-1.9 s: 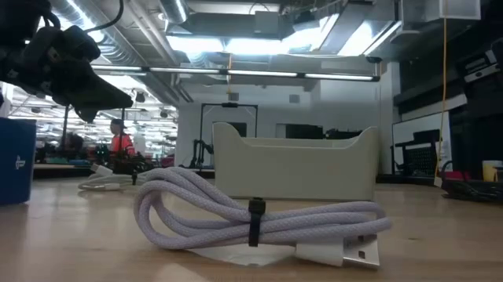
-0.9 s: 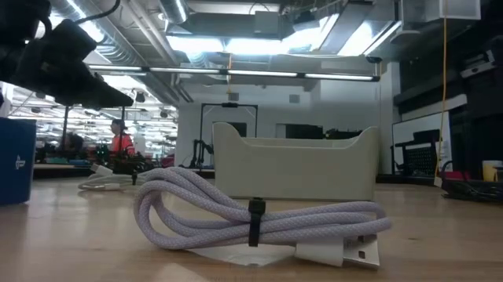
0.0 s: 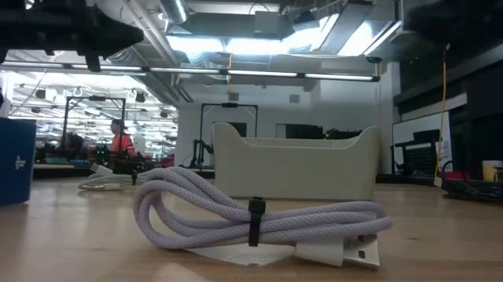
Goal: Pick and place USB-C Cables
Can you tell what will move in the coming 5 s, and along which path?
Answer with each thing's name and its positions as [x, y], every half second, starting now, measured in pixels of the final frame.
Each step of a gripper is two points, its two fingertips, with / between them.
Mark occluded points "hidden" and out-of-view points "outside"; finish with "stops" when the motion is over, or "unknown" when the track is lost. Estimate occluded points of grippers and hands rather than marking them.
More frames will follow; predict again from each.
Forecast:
thin black cable bundle: [474, 189] [474, 189] [474, 189] [473, 188] [471, 187] [411, 133] [329, 87] [297, 79] [293, 79] [293, 78] hidden
robot's left gripper: [146, 37]/[146, 35] [169, 71]/[171, 70] [170, 78]/[172, 77] [170, 78]/[172, 77] [170, 78]/[171, 78] [173, 73]/[174, 72] [234, 56]/[234, 55] [264, 66]/[264, 65] [265, 58]/[265, 56] [261, 73]/[261, 71] [262, 69]/[263, 68]
robot's right gripper: [407, 18]/[405, 28] [418, 109]/[425, 118] [476, 182]/[495, 188] [481, 209]/[501, 212] [490, 211]/[498, 211] [423, 128]/[427, 128] [300, 66]/[302, 69] [289, 87]/[290, 89] [286, 83]/[288, 85] [287, 82]/[288, 84] [291, 82]/[292, 87]

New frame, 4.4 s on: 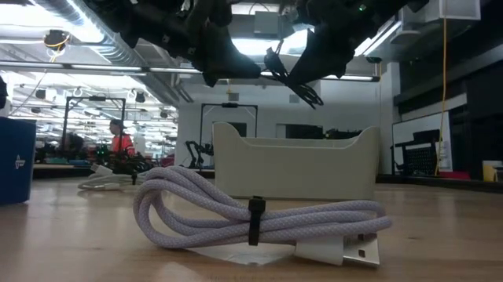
white cable bundle: [117, 180] [117, 180] [117, 180] [117, 180] [117, 180] [117, 180] [115, 179] [112, 179] [144, 136] [248, 95] [267, 133]
robot's left gripper: [260, 74]/[261, 72] [262, 69]/[263, 68] [261, 73]/[261, 71] [231, 95]/[231, 93] [174, 142]/[175, 141] [149, 143]/[150, 138] [136, 167]/[140, 164] [124, 195]/[127, 196] [162, 140]/[162, 140] [288, 78]/[288, 77] [283, 131]/[283, 131]
robot's right gripper: [287, 82]/[288, 84] [289, 81]/[290, 83] [290, 81]/[293, 88] [338, 71]/[344, 72] [372, 79]/[381, 78] [373, 79]/[381, 78] [377, 81]/[384, 80] [377, 81]/[385, 80] [382, 83]/[389, 81] [389, 85]/[395, 82] [391, 86]/[398, 83]

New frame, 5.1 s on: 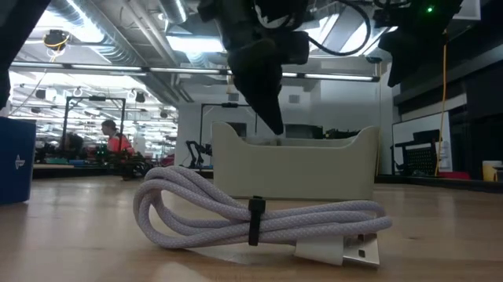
lavender braided cable bundle: [259, 219] [259, 219] [259, 219] [259, 219] [259, 219] [259, 219] [259, 219] [259, 219] [259, 219] [258, 215] [263, 165]
robot's left gripper: [282, 133]/[282, 132] [243, 124]/[240, 125] [178, 101]/[174, 105] [167, 78]/[161, 59] [203, 69]/[186, 53] [231, 39]/[209, 20] [217, 19]/outside outside [304, 115]/[295, 97] [235, 258]/[205, 280] [266, 142]/[266, 142]
robot's right gripper: [392, 86]/[398, 83] [392, 86]/[398, 83] [392, 86]/[399, 83] [401, 88]/[406, 85] [417, 96]/[422, 95] [447, 94]/[453, 97] outside outside outside outside outside

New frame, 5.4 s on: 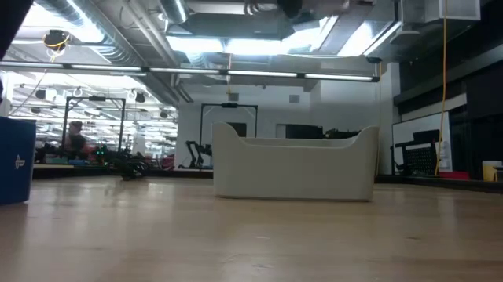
lavender braided cable bundle: [296, 5] [287, 67] [292, 123] hidden hidden hidden hidden hidden hidden hidden hidden
robot's left gripper: [291, 20]/[291, 20] [285, 71]/[285, 71] [285, 128]/[285, 128] [281, 169]/[281, 169] [289, 122]/[290, 120] outside outside outside outside outside outside
robot's right gripper: outside outside outside outside outside outside outside outside outside [75, 42]/[75, 42] outside

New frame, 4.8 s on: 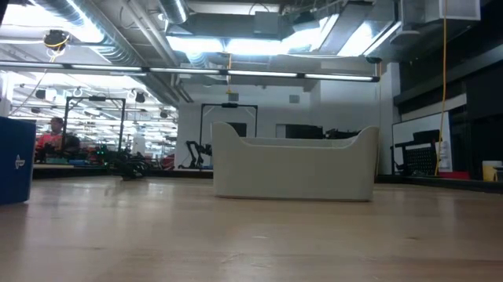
thick black cable bundle: hidden [468, 210] [475, 211] [470, 211] [470, 211] [402, 215] [335, 208] stops
robot's left gripper: outside outside outside outside outside outside outside outside outside [354, 33]/[365, 14] [315, 141]/[338, 131]
robot's right gripper: outside [489, 227]/[489, 227] outside outside outside outside [388, 178]/[388, 178] outside outside outside outside

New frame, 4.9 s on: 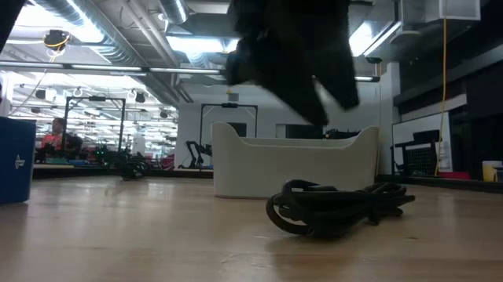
thick black cable bundle: [339, 208] [339, 208] [353, 212] [356, 170] hidden hidden hidden hidden hidden hidden hidden
robot's left gripper: [327, 125]/[351, 111] [317, 154]/[345, 141] [324, 225]/[357, 225] [348, 228]/[350, 228] [297, 51]/[297, 51] [252, 124]/[252, 124] [260, 125]/[260, 127] [258, 63]/[257, 62] [244, 19]/[243, 16] [242, 9]/[237, 7] [208, 16]/[206, 14]
robot's right gripper: outside outside outside outside outside outside outside outside outside outside [448, 54]/[448, 54]

